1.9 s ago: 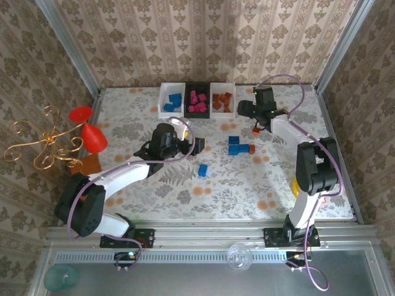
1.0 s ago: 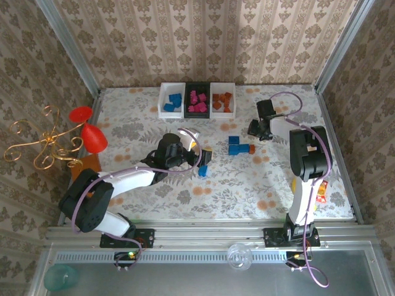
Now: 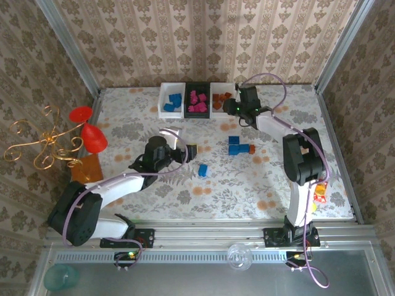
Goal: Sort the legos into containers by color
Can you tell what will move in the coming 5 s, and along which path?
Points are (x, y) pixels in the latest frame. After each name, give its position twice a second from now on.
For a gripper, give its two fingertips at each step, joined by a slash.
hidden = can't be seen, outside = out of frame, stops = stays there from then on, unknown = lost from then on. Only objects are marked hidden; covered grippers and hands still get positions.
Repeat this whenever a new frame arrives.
small orange lego brick: (252, 149) (252, 149) (252, 149) hidden hidden hidden hidden hidden (215, 97) stops
robot's left gripper: (178, 139)/(195, 144) (170, 138)/(187, 141) (186, 142)/(200, 148) (193, 143)/(206, 150) (193, 143)/(206, 151) (193, 143)/(206, 151) (193, 144)/(206, 151) (181, 135)/(197, 141) (170, 134)/(188, 139) (169, 135)/(187, 140) (182, 139)/(198, 146)
robot's right gripper: (227, 105)/(232, 106) (218, 95)/(228, 97) (232, 123)/(245, 125) (248, 143)/(261, 145) (252, 147)/(261, 149) (253, 149)/(261, 150) (253, 147)/(258, 148) (232, 124)/(237, 124) (218, 97)/(223, 98) (225, 109)/(236, 111) (228, 137)/(243, 138)

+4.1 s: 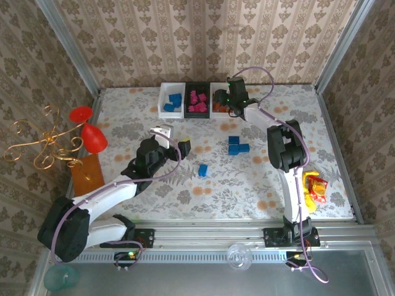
blue lego brick: (202, 170) (202, 170) (202, 170) hidden hidden hidden hidden (170, 106) stops
robot's left gripper: (170, 134)/(188, 139) (170, 135)/(187, 140) (186, 140)/(202, 148) (196, 162)/(212, 170) (202, 165)/(209, 169) (187, 138)/(194, 140) (163, 104)/(170, 104) (163, 93)/(172, 93) (165, 100)/(180, 101) (178, 132)/(193, 135) (185, 149)/(197, 154)
robot's right gripper: (217, 95)/(224, 97) (227, 114)/(239, 117) (228, 138)/(244, 139) (234, 151)/(254, 150) (239, 147)/(259, 146) (233, 146)/(252, 145) (216, 156)/(233, 149) (216, 156)/(233, 148) (225, 154)/(245, 149) (225, 151)/(242, 149) (224, 150)/(239, 148)

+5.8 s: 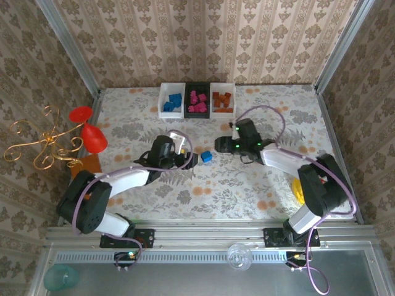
blue lego brick: (206, 157) (207, 155) (209, 154) hidden hidden hidden (167, 99) stops
robot's left gripper: (184, 151)/(197, 155) (200, 155)/(211, 163) (205, 153)/(210, 156) (169, 120)/(175, 120) (164, 93)/(171, 93) (161, 100)/(173, 99) (169, 132)/(182, 133) (172, 144)/(185, 146) (167, 145)/(180, 146) (148, 140)/(162, 138) (147, 145)/(161, 143)
robot's right gripper: (216, 145)/(230, 145) (233, 145)/(247, 146) (235, 147)/(249, 148) (235, 146)/(249, 148) (235, 146)/(250, 148) (238, 146)/(253, 148) (238, 149)/(254, 151) (238, 148)/(251, 148) (232, 142)/(242, 142) (186, 118)/(195, 117) (171, 100)/(180, 99)

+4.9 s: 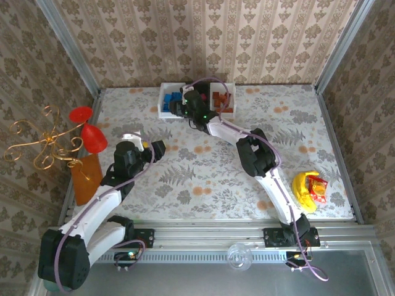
blue lego brick: hidden hidden (234, 140) hidden hidden hidden hidden hidden hidden hidden (176, 102)
robot's left gripper: (147, 143)/(162, 141) (146, 146)/(161, 144) (163, 141)/(177, 142) (177, 136)/(191, 139) (178, 142)/(192, 147) (177, 141)/(191, 146) (157, 138)/(173, 140) (144, 139)/(163, 139) stops
robot's right gripper: (173, 103)/(182, 102) (172, 97)/(184, 96) (200, 111)/(216, 108) (224, 139)/(241, 136) (227, 142)/(245, 140) (229, 142)/(240, 141) (212, 130)/(222, 129) (180, 104)/(189, 103) (171, 95)/(182, 94) (177, 101)/(191, 99) (220, 112)/(239, 106)

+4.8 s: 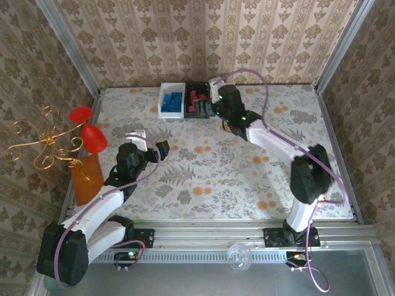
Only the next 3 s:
robot's left gripper: (146, 139)/(165, 140) (133, 137)/(154, 136) (108, 142)/(131, 138) (113, 141)/(135, 139) (119, 139)/(141, 139) stops
robot's right gripper: (197, 101)/(215, 96) (248, 126)/(271, 123) (259, 134)/(281, 132) (265, 136)/(288, 136) (269, 137)/(290, 139) stops

